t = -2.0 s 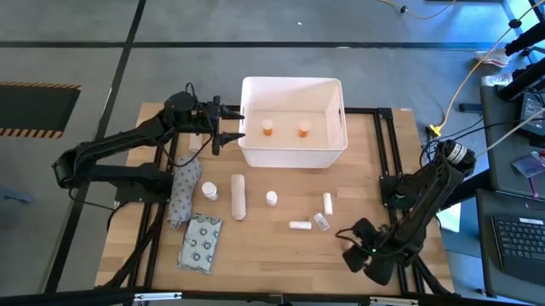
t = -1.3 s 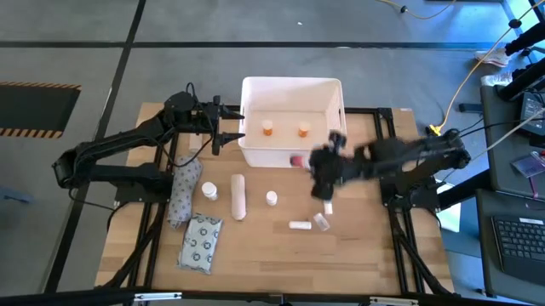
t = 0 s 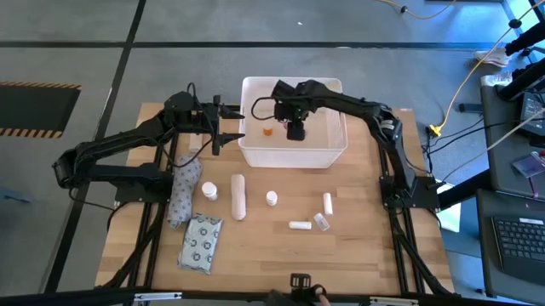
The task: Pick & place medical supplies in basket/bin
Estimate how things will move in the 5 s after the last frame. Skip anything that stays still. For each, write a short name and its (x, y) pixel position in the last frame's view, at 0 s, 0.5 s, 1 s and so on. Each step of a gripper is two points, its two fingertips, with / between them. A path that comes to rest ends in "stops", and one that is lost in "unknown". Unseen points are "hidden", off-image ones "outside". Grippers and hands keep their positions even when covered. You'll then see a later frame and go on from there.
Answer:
robot's left gripper: (245, 118)/(245, 134) (244, 119)/(245, 135) (244, 119)/(245, 135) (244, 119)/(245, 135) (244, 119)/(245, 135) (244, 119)/(245, 135) (244, 119)/(245, 135) (244, 120)/(245, 134) (245, 118)/(245, 134) (244, 119)/(245, 138) (226, 148)/(225, 167)
robot's right gripper: (292, 127)/(293, 119) (291, 129)/(291, 121) (291, 129)/(292, 121) (291, 131)/(292, 119) (284, 119)/(287, 107) (290, 131)/(293, 117) (321, 201)/(322, 186) (331, 225)/(332, 210) (332, 218)/(333, 203) stops

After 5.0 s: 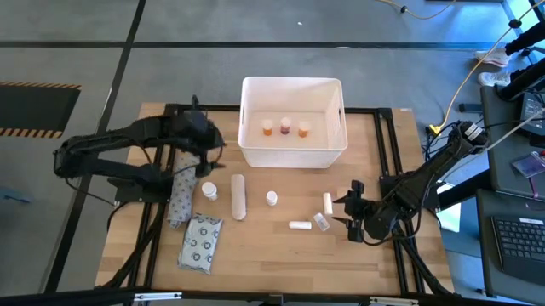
white pill bottle: (209, 190) (209, 190) (209, 190) (209, 190) (209, 190) (209, 190) hidden hidden hidden (245, 160) (280, 121)
robot's left gripper: (226, 148)/(225, 167) (217, 166)/(222, 183) (208, 177)/(216, 194) (207, 182)/(214, 200) (210, 182)/(217, 199) (210, 182)/(217, 199) (205, 183)/(211, 198) (206, 185)/(210, 195) (209, 183)/(212, 194) (243, 143)/(244, 156) (270, 108)/(273, 121)

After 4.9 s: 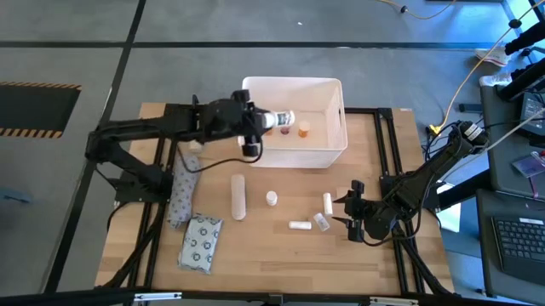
white pill bottle: (281, 119) (278, 127) (276, 133) hidden hidden hidden hidden (264, 136) stops
robot's left gripper: (268, 111)/(270, 125) (275, 112)/(276, 124) (272, 133)/(272, 143) (268, 124)/(270, 133) (266, 126)/(267, 135) (263, 131)/(264, 140) (264, 128)/(265, 138) (262, 129)/(264, 140) (269, 118)/(272, 131) (292, 109)/(289, 122) (269, 97)/(270, 111)
robot's right gripper: (332, 218)/(333, 203) (332, 218)/(333, 203) (333, 218)/(333, 203) (333, 218)/(333, 203) (333, 218)/(334, 203) (333, 218)/(334, 203) (333, 218)/(334, 203) (333, 218)/(334, 203) (333, 218)/(334, 203) (328, 221)/(330, 208) (325, 206)/(330, 195)

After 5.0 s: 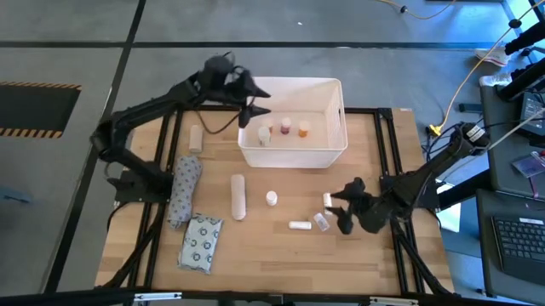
small white gauze roll: (328, 203) (328, 203) (328, 203) (327, 203) hidden (307, 143) (297, 125) (297, 132) (303, 140) hidden hidden
robot's left gripper: (269, 97)/(270, 111) (250, 108)/(252, 122) (250, 111)/(252, 125) stops
robot's right gripper: (325, 206)/(330, 195) (330, 199)/(337, 193) (325, 205)/(333, 200) (327, 206)/(332, 203) (319, 200)/(320, 197) (309, 128)/(311, 125) (294, 129)/(295, 126) (299, 138)/(301, 136) (309, 147)/(310, 144) (310, 144)/(313, 142) (312, 140)/(314, 139)

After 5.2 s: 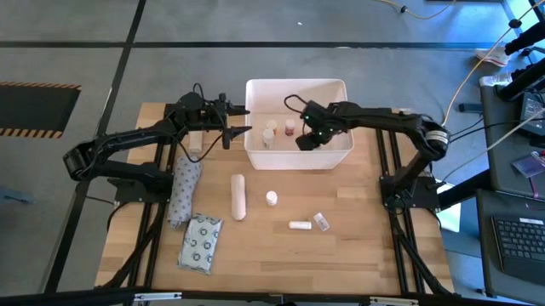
robot's left gripper: (250, 113)/(252, 127) (250, 113)/(252, 127) (250, 113)/(252, 127) (250, 113)/(252, 127) (250, 113)/(252, 127) (250, 113)/(252, 127) (254, 123)/(252, 138) (255, 153)/(252, 169) (213, 126)/(221, 134) (196, 118)/(206, 123) (191, 129)/(202, 133)
robot's right gripper: (310, 145)/(313, 144) (308, 155)/(311, 153) (306, 158)/(311, 153) (299, 148)/(302, 141) (305, 153)/(308, 144) (333, 192)/(336, 182) (316, 212)/(316, 202) (308, 191)/(310, 182) (302, 186)/(305, 177) (302, 188)/(304, 179) (302, 191)/(304, 182)

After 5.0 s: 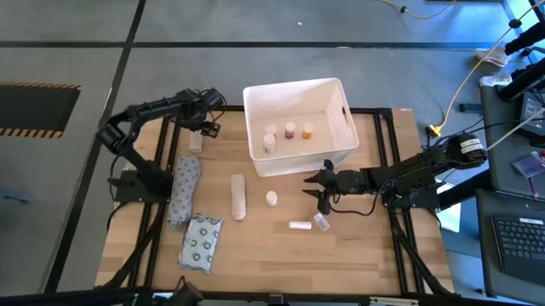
beige bandage roll: (196, 139) (196, 139) (201, 129) (216, 99) (263, 108) (291, 125) (294, 135) (291, 136) (290, 133) (290, 139) (291, 141)
robot's left gripper: (191, 129)/(202, 133) (193, 137)/(201, 142) (199, 130)/(204, 133) (212, 91)/(217, 93) (262, 96)/(265, 101) (294, 129)/(296, 134) (293, 141)/(294, 146) (290, 140)/(292, 146) (284, 135)/(286, 140) (287, 143)/(288, 149) (287, 144)/(288, 153)
robot's right gripper: (302, 191)/(304, 182) (303, 191)/(304, 182) (303, 191)/(305, 182) (310, 206)/(309, 197) (318, 213)/(318, 205) stops

